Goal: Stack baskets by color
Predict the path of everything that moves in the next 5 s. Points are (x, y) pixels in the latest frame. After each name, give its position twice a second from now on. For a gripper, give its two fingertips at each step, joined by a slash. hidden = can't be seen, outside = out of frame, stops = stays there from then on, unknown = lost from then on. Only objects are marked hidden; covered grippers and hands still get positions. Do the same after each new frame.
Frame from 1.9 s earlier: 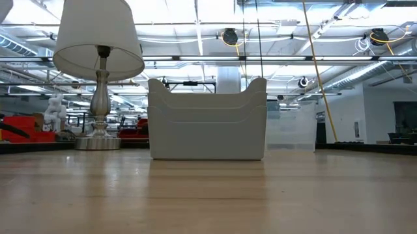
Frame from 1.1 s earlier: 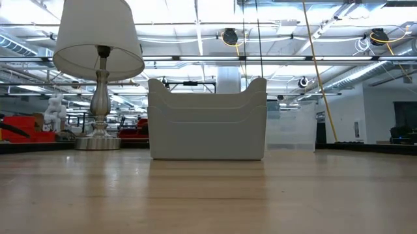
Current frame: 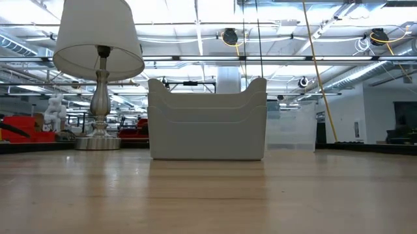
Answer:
robot's left gripper: outside outside outside outside outside outside (204, 24)/(204, 24) (157, 20)/(157, 20) (139, 37)/(139, 36) (139, 39)/(139, 38) (138, 41)/(138, 40)
robot's right gripper: outside outside outside outside outside outside outside (315, 11)/(315, 11) (304, 23)/(304, 23) (304, 49)/(304, 49) (309, 55)/(309, 55)

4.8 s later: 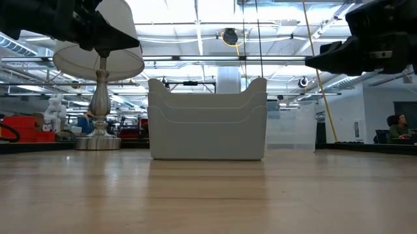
robot's left gripper: (138, 41)/(138, 41) (132, 49)/(132, 49) (115, 52)/(115, 52) (106, 51)/(106, 50) (101, 51)/(101, 50) (100, 52)/(100, 51) (100, 53)/(100, 53) (95, 42)/(95, 42) (88, 47)/(88, 47) stops
robot's right gripper: (309, 54)/(309, 54) (312, 60)/(312, 60) (315, 59)/(315, 59) (323, 56)/(323, 56) (331, 53)/(331, 53) (331, 55)/(331, 55) (331, 55)/(331, 55) (331, 60)/(331, 60) stops

